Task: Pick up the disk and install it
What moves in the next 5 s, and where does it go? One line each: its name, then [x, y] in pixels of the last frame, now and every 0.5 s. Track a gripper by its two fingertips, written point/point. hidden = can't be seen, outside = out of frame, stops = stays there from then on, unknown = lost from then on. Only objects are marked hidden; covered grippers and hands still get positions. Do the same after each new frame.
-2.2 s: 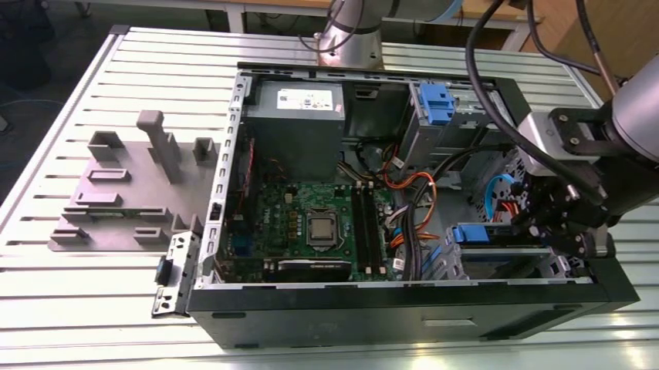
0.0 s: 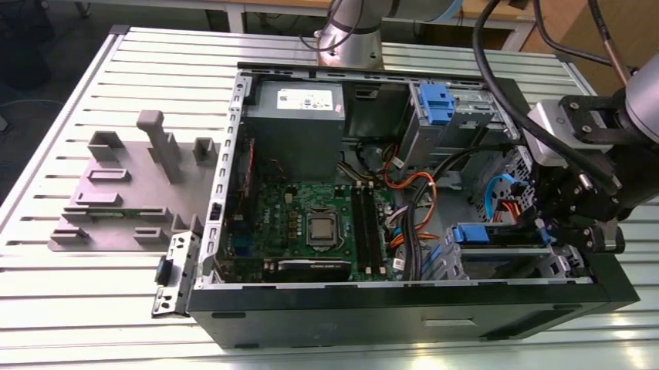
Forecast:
gripper: [527, 222]/[528, 226] [528, 224]/[528, 224] [528, 224]/[528, 224] [528, 223]/[528, 224] [525, 224]/[525, 224] [518, 223]/[518, 224] [521, 218]/[522, 218] [525, 210]/[525, 211] [526, 205]/[526, 205] [524, 202]/[525, 203] [522, 199]/[522, 200]

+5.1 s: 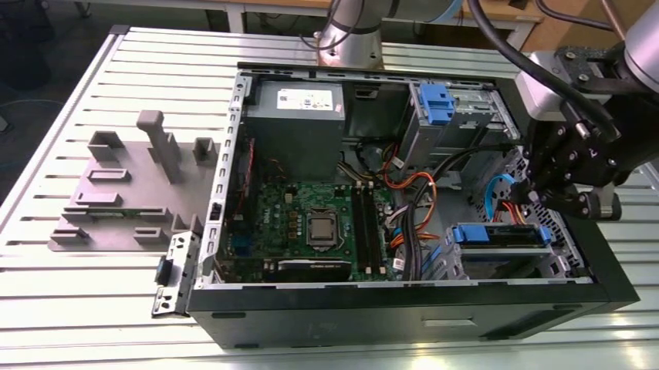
gripper: [521, 199]/[521, 200] [517, 195]/[518, 196] [518, 188]/[518, 189] [518, 183]/[518, 183] [517, 182]/[518, 182] [517, 182]/[518, 183] [515, 175]/[519, 186] [514, 174]/[518, 185] [514, 178]/[519, 188] [515, 183]/[519, 193] [514, 187]/[519, 198]

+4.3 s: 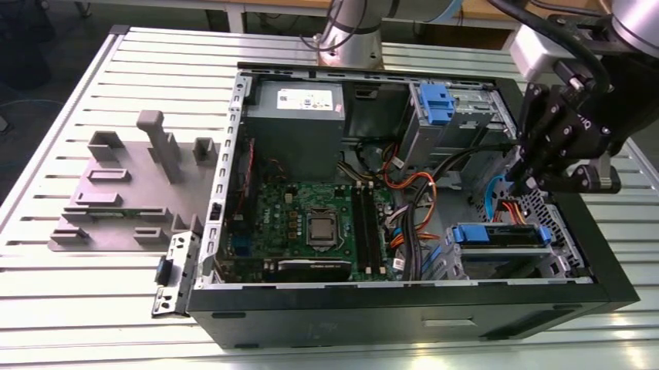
gripper: [515, 181]/[519, 191] [514, 185]/[519, 196] [513, 189]/[517, 199] [510, 192]/[515, 202] [510, 195]/[514, 203] [511, 197]/[513, 201] [509, 197]/[511, 202] [506, 199]/[508, 203] [505, 201]/[507, 206] [504, 205]/[506, 209] [504, 206]/[505, 211]

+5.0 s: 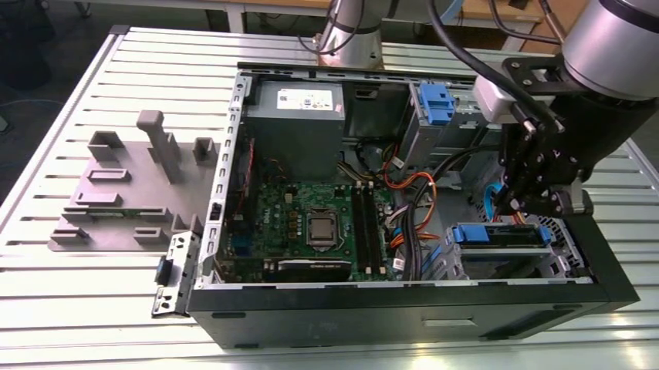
gripper: [504, 206]/[505, 211] [503, 206]/[505, 211] [504, 212]/[506, 217] [504, 219]/[506, 223] [503, 220]/[505, 225] [502, 221]/[504, 226] stops

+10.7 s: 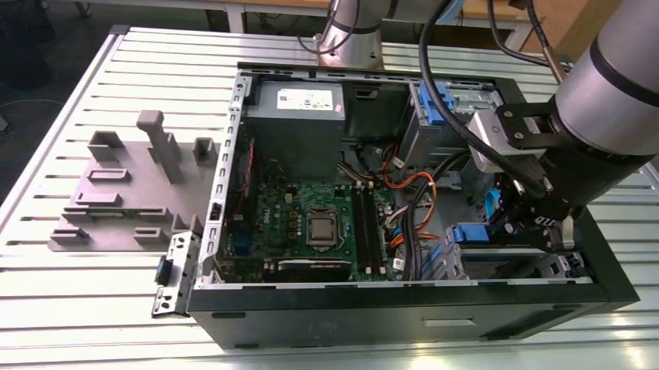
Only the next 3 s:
gripper: [500, 226]/[501, 230] [498, 222]/[503, 234] [500, 217]/[506, 233] [504, 213]/[510, 229] [506, 213]/[511, 226] stops

